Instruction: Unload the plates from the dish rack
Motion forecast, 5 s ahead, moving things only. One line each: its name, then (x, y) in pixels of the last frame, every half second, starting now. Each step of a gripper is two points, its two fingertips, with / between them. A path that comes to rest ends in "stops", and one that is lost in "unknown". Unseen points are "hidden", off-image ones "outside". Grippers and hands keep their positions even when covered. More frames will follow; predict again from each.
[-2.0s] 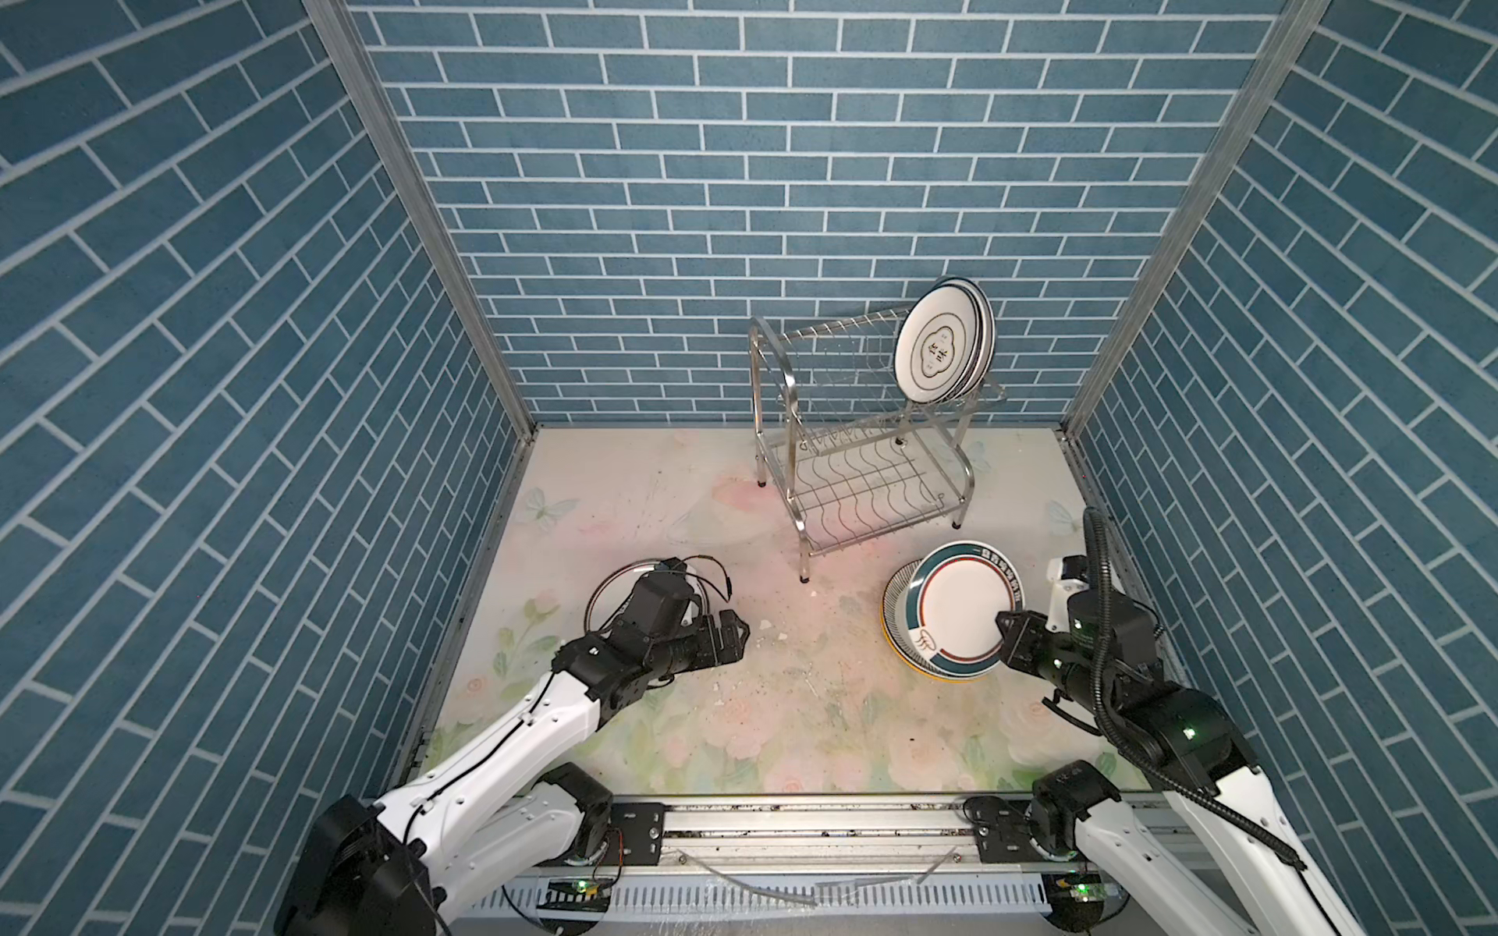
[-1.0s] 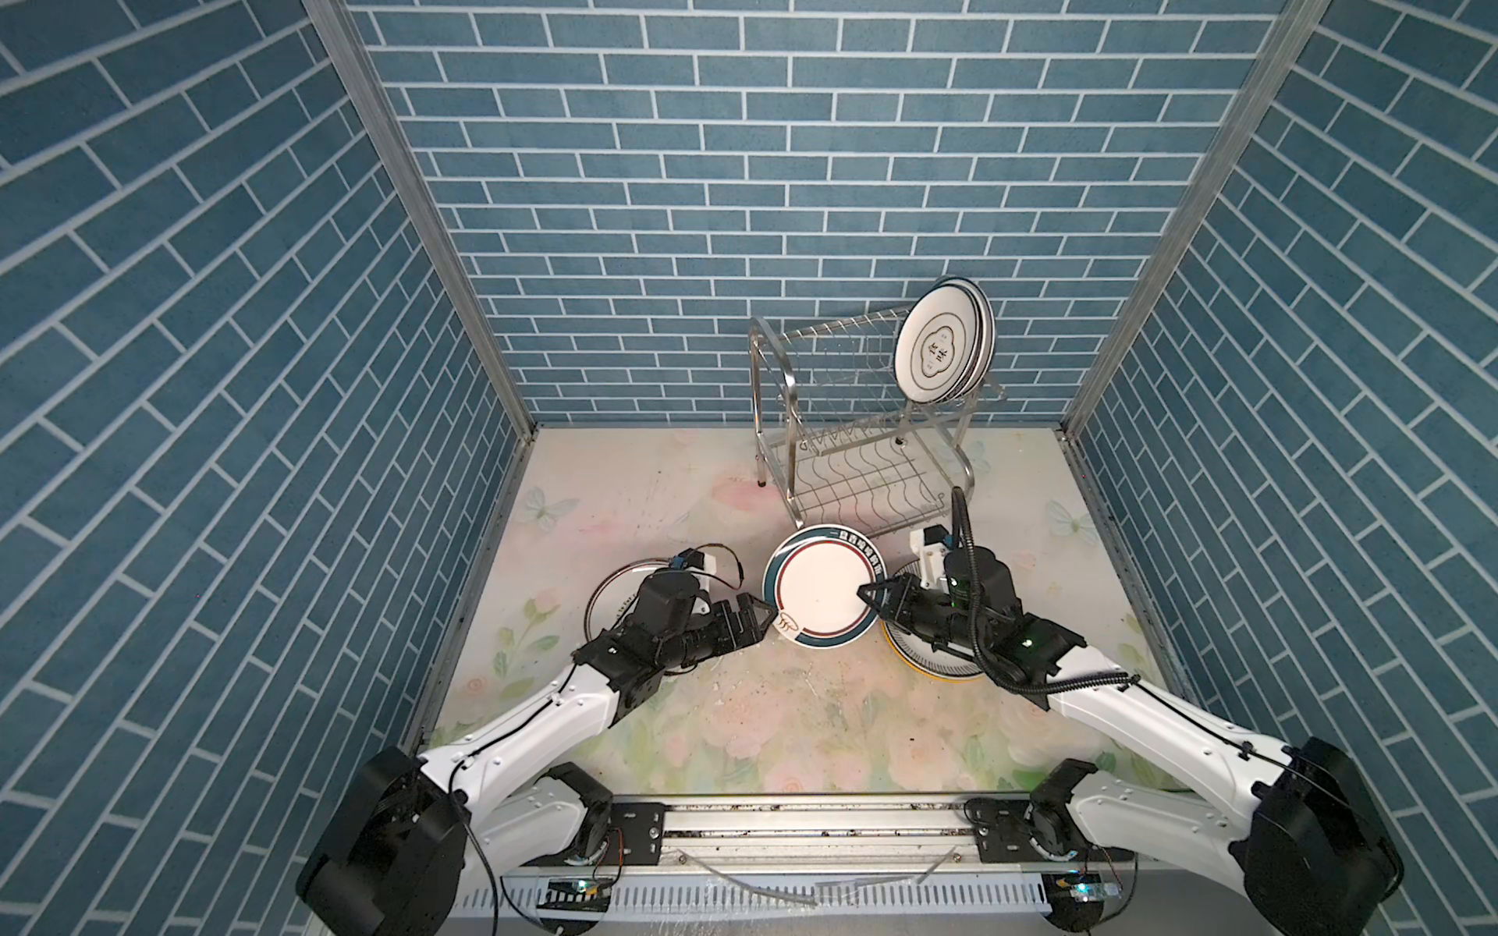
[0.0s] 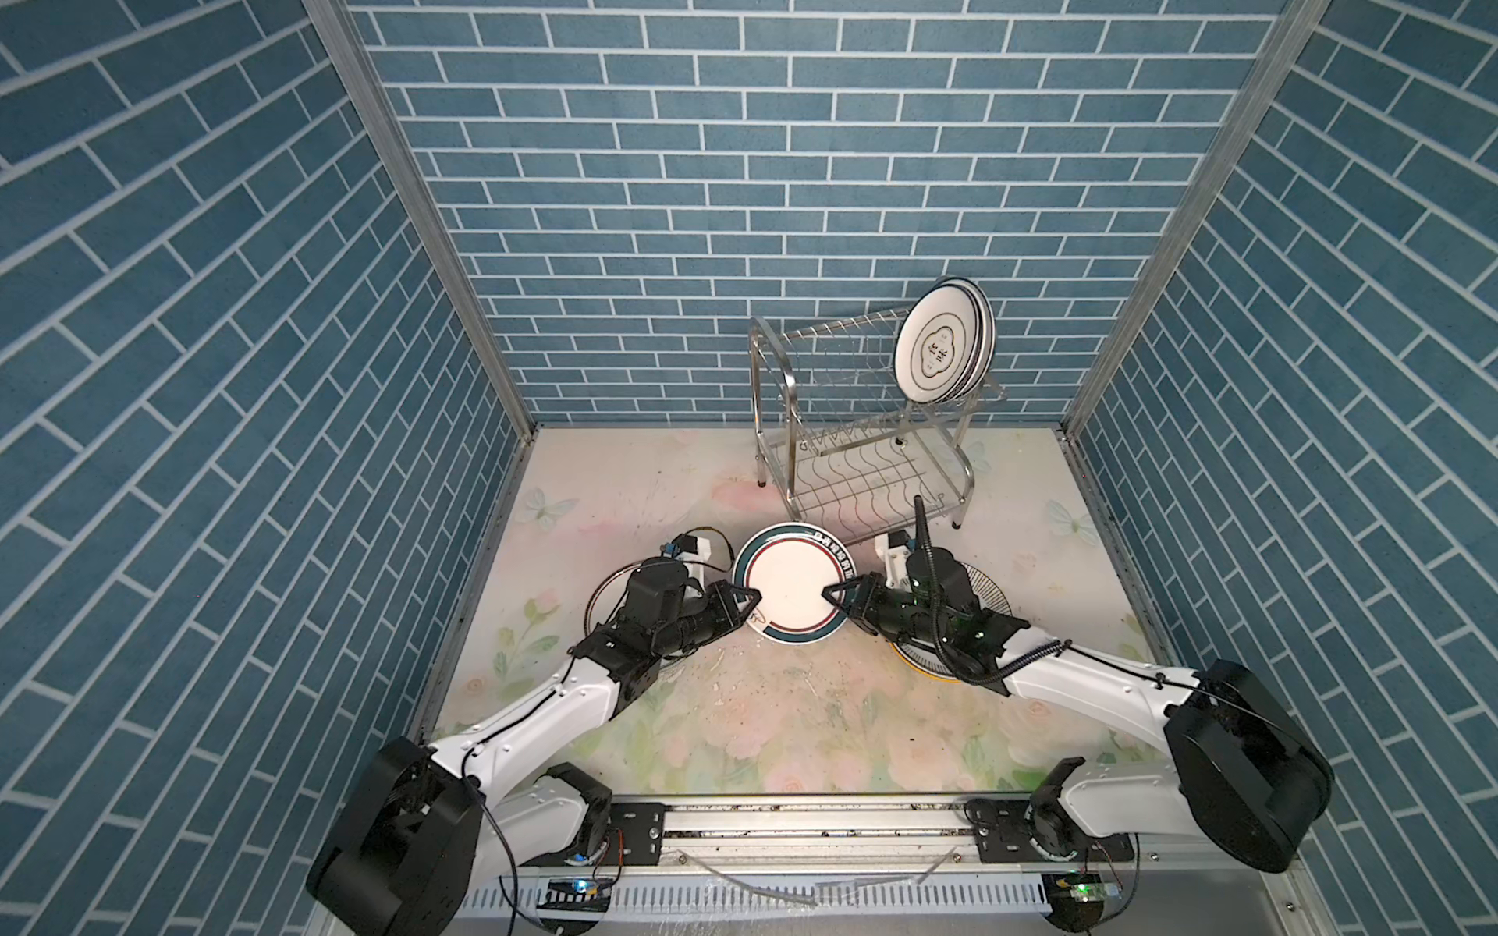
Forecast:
green-rimmed plate with lettering: (793, 583) (782, 585) (719, 590) (665, 599) (648, 608) (646, 614) (644, 620) stops
robot's left gripper: (755, 599)/(760, 596) (748, 596)/(750, 595) (680, 601)/(682, 600) (627, 619)/(628, 616) (620, 629)/(622, 626) (617, 641)/(629, 621) (601, 655)/(631, 611) (592, 661)/(629, 615) (581, 626)/(627, 584) (673, 536)/(735, 523) (722, 528)/(787, 529)
robot's right gripper: (823, 593)/(828, 598) (807, 594)/(824, 607) (834, 577)/(860, 590) (881, 578)/(912, 591) (902, 576)/(933, 591) (902, 580)/(933, 595) (903, 583)/(934, 598) (911, 585)/(944, 598) (953, 544)/(1002, 561) (999, 395)/(1071, 418) (929, 337)/(993, 354)

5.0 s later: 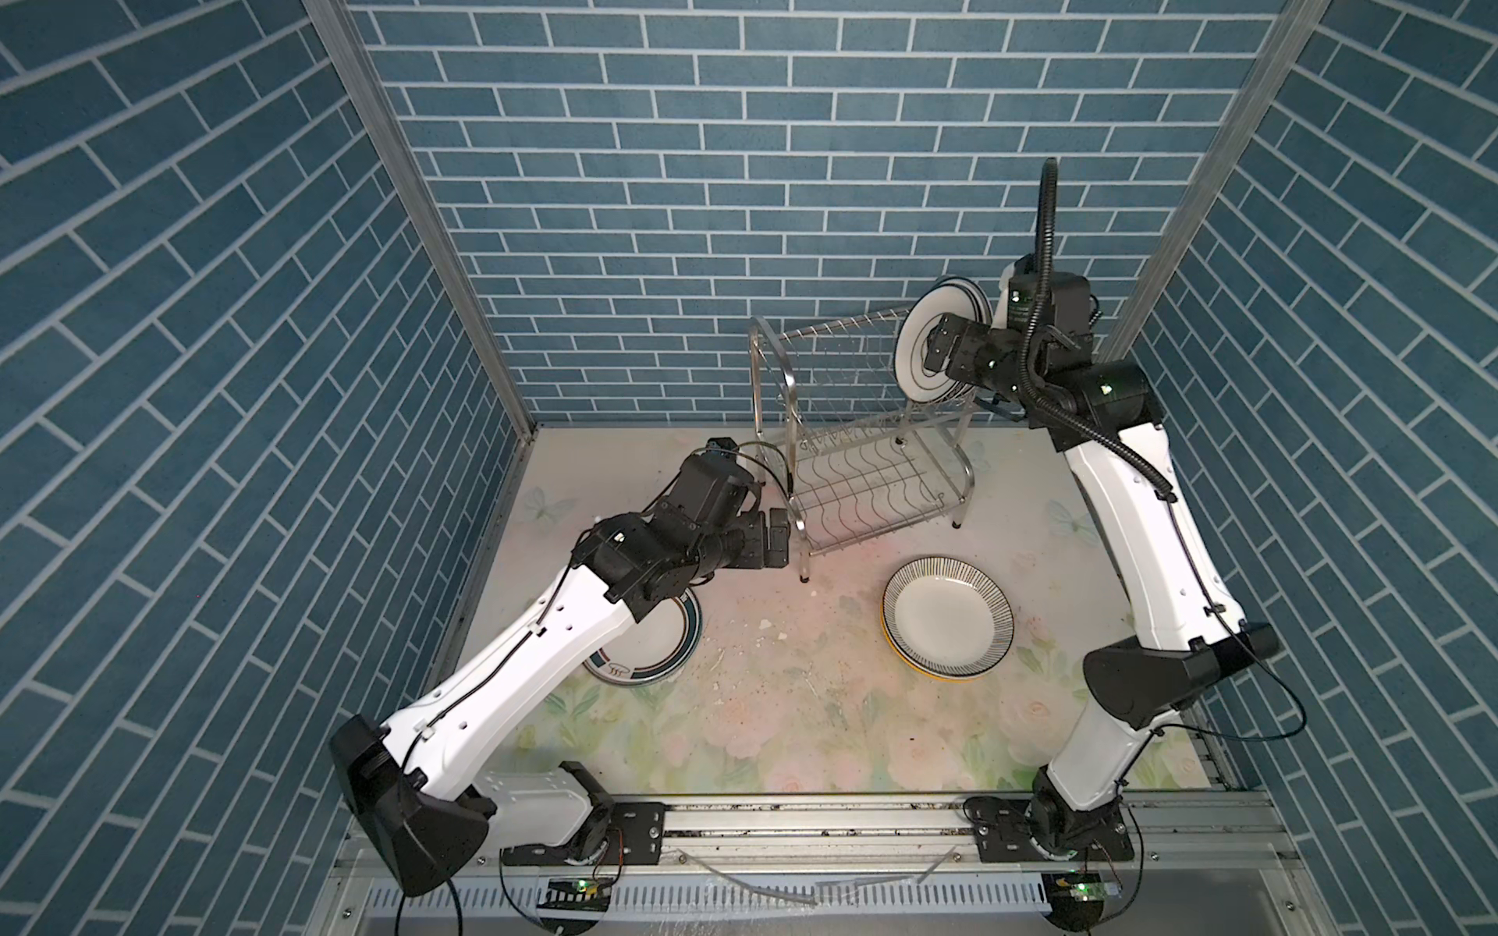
white plate with black motif: (936, 344) (936, 344) (936, 344) (936, 344) (933, 344) (925, 344) (922, 344) (926, 343) (933, 339) (958, 316) (984, 313)
robot's left gripper: (723, 529)/(788, 529) (717, 529)/(782, 530) (713, 528)/(778, 529) (713, 529)/(778, 530) (714, 530)/(778, 531) (715, 532)/(779, 532) (717, 533)/(780, 531) (717, 535)/(780, 533) (722, 546)/(783, 542) (723, 547)/(784, 543) (691, 545)/(754, 538)
robot's right gripper: (933, 335)/(997, 353) (917, 344)/(977, 363) (911, 348)/(970, 367) (913, 342)/(969, 361) (910, 344)/(959, 361) (920, 344)/(946, 353) (924, 349)/(940, 353) (931, 357)/(940, 359) (934, 357)/(940, 358) (943, 338)/(950, 339) (1003, 323)/(1011, 324)

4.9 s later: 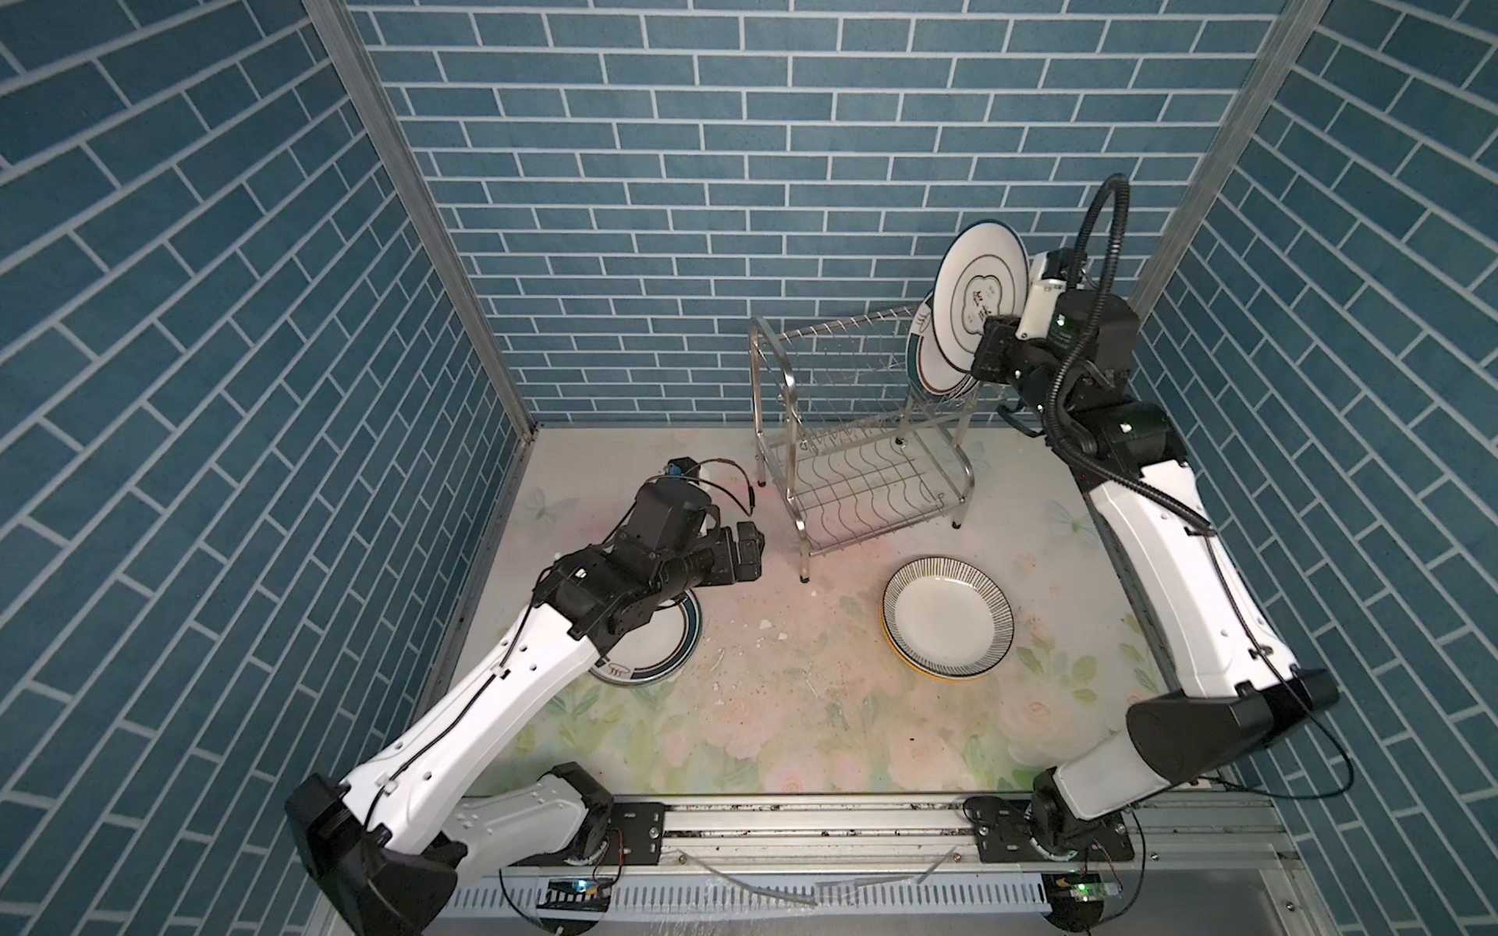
white plate with black motif: (981, 297) (1008, 415) (1036, 533) (939, 586) (847, 591) (789, 586) (769, 583) (755, 581) (741, 578) (734, 586) (681, 597)
robot's left gripper: (699, 545)/(761, 540) (668, 556)/(732, 551) (673, 622)/(733, 616) (662, 645)/(718, 632) (680, 638)/(731, 625) (688, 632)/(735, 617) (700, 611)/(735, 597) (702, 600)/(720, 591) (705, 592)/(708, 590) (700, 595)/(702, 593) (641, 612)/(643, 610)
robot's right gripper: (987, 321)/(995, 322) (1086, 439)/(1095, 442) (1069, 566)/(1077, 569) (944, 606)/(949, 608) (853, 603)/(857, 605) (797, 605)/(800, 607) (774, 599)/(777, 601) (754, 599)/(757, 601) (744, 599)/(751, 606) (738, 598)/(752, 612) (782, 580)/(803, 591)

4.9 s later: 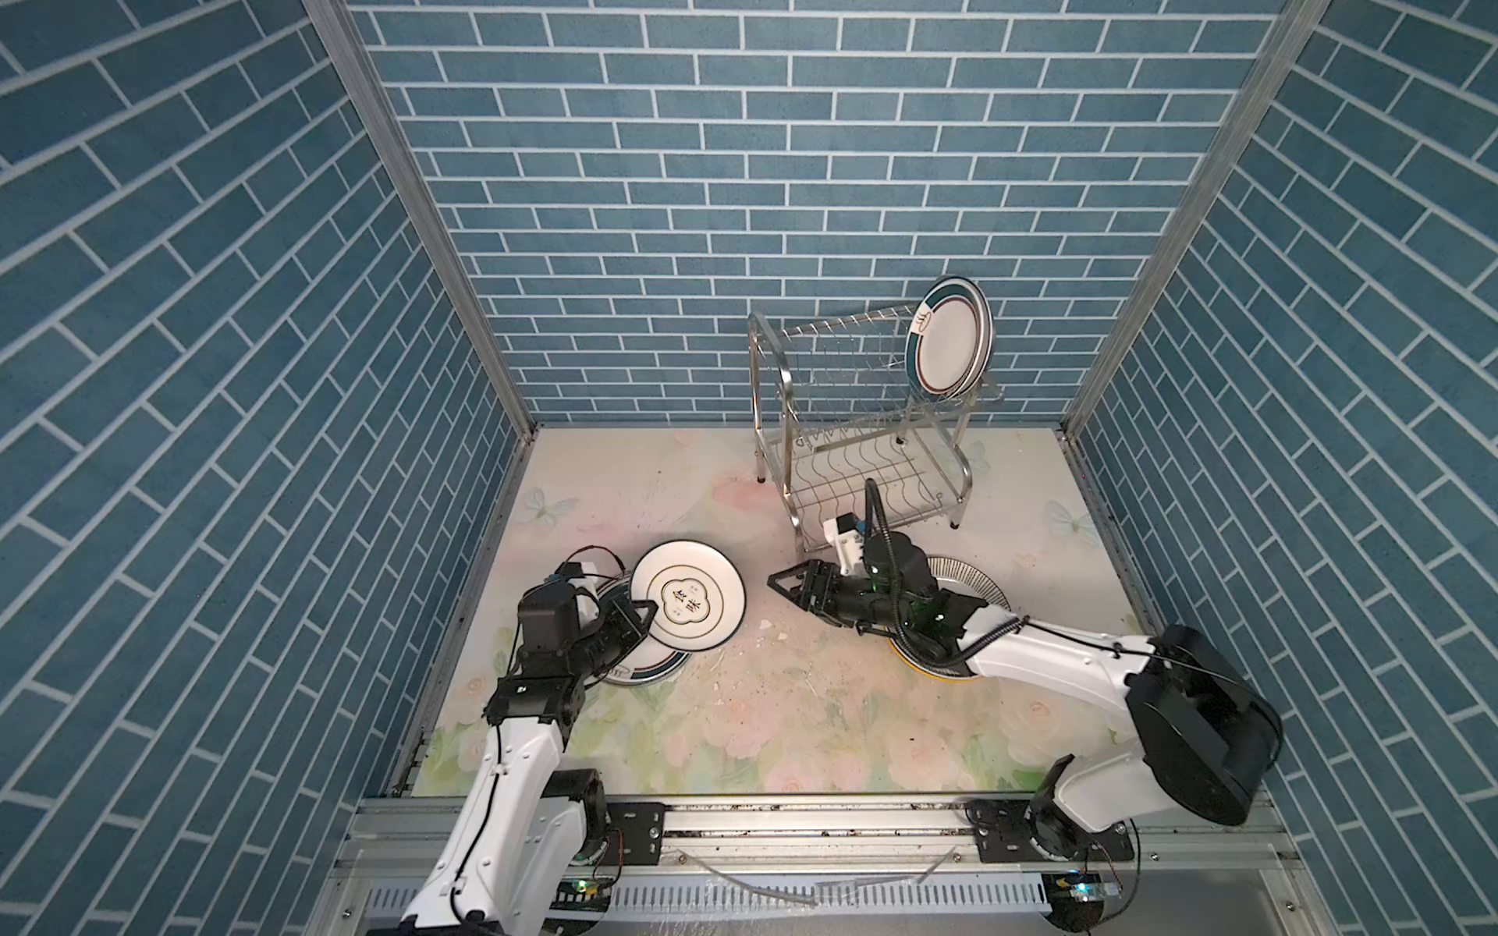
white plate with black motif: (688, 594) (655, 609) (637, 617) (633, 622) (632, 630) stops
robot's left gripper: (654, 608)/(656, 605) (614, 628)/(616, 625) (608, 633)/(609, 630) (604, 641)/(611, 630) (597, 659)/(619, 624) (590, 664)/(626, 618) (574, 666)/(617, 619) (586, 638)/(639, 602) (678, 545)/(745, 540) (716, 527)/(785, 534) (711, 523)/(781, 529)
robot's right gripper: (770, 582)/(790, 593) (842, 571)/(867, 581) (877, 579)/(904, 591) (883, 582)/(910, 594) (883, 589)/(911, 600) (886, 588)/(916, 597) (898, 574)/(929, 583) (921, 558)/(953, 568) (999, 438)/(1056, 454) (963, 357)/(1027, 374) (934, 335)/(992, 353)

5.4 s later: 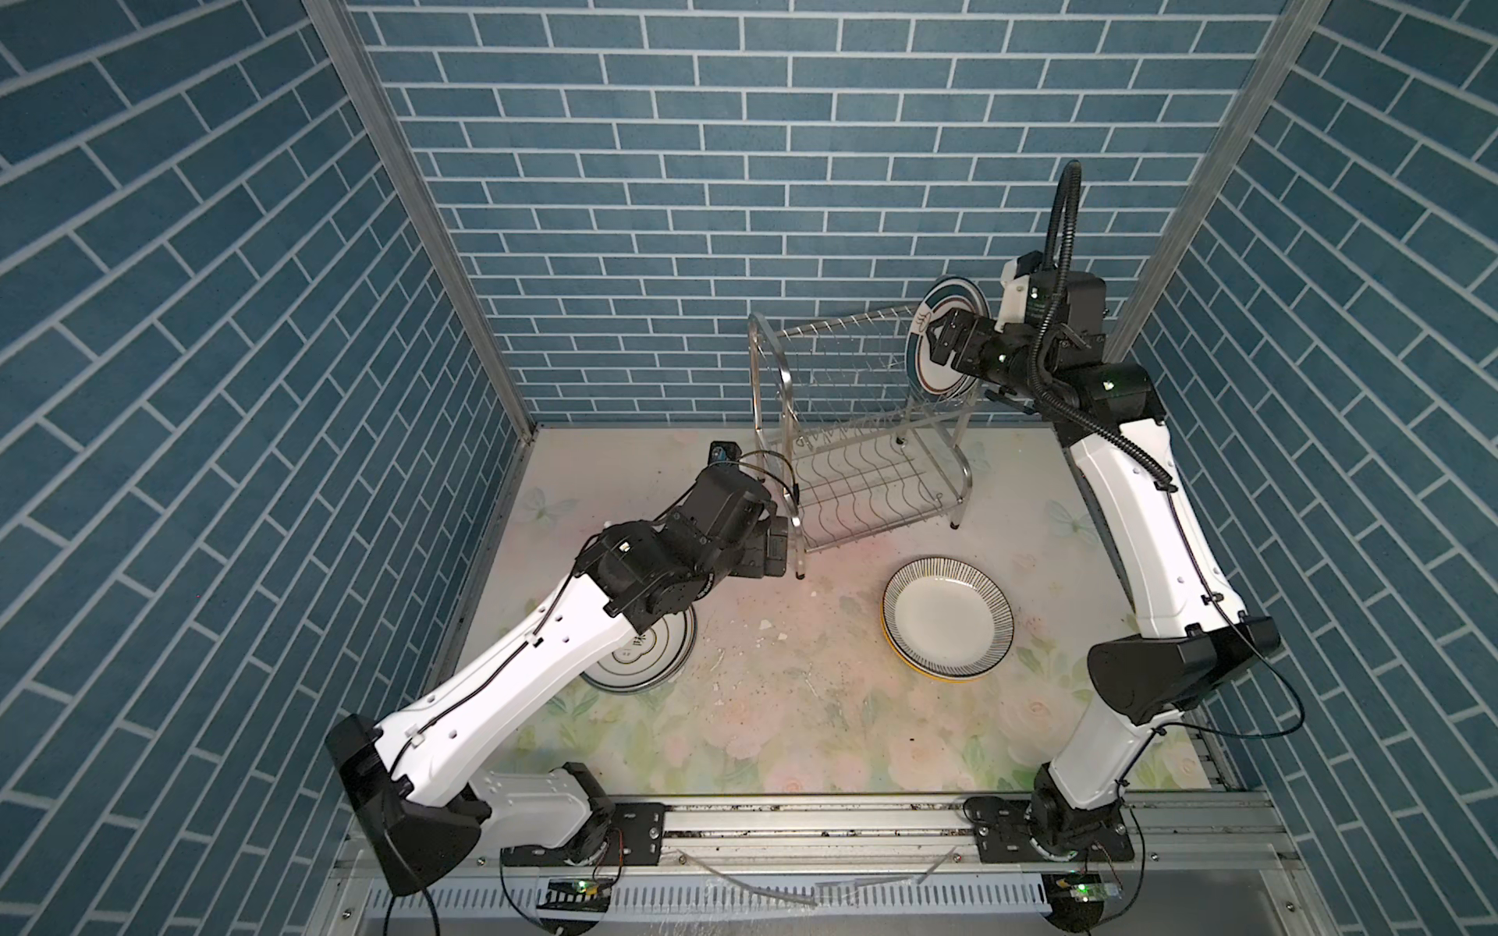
robot's right gripper: (930, 328)/(984, 345) (928, 334)/(980, 351) (931, 335)/(984, 351) (927, 340)/(979, 354) (928, 341)/(971, 353) (940, 339)/(965, 344) (936, 343)/(956, 347) (938, 344)/(951, 346) (946, 345)/(952, 346) stops

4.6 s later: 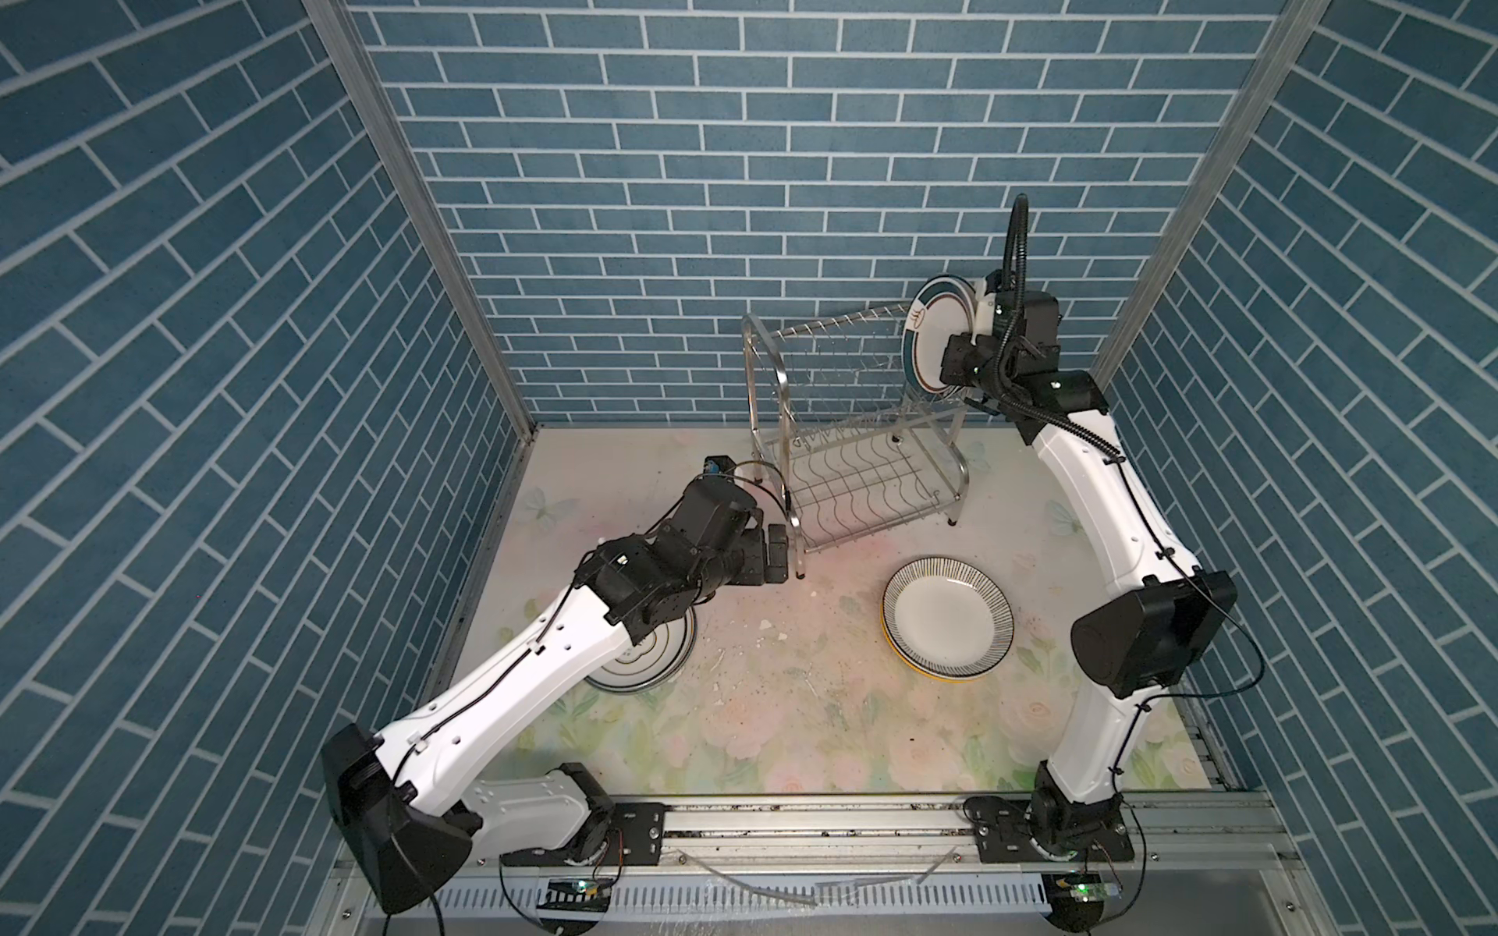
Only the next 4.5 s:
plate with green and red rim: (941, 335) (944, 324) (960, 311) (1037, 337) (1045, 511) (972, 575) (882, 590) (819, 599) (776, 601) (756, 601)
robot's left gripper: (720, 541)/(785, 541) (722, 541)/(787, 541) (720, 550)/(784, 550) (709, 574)/(773, 573) (704, 631)/(764, 629) (712, 649)/(769, 644) (715, 649)/(768, 642) (714, 653)/(760, 640) (712, 635)/(746, 621) (716, 626)/(729, 619)
robot's right gripper: (950, 346)/(956, 346) (955, 333)/(961, 334) (972, 316)/(979, 317) (1052, 357)/(1060, 358) (1066, 530)/(1073, 532) (985, 589)/(990, 591) (891, 595)/(895, 597) (836, 602)/(839, 603) (793, 606)/(796, 608) (771, 608)/(774, 610)

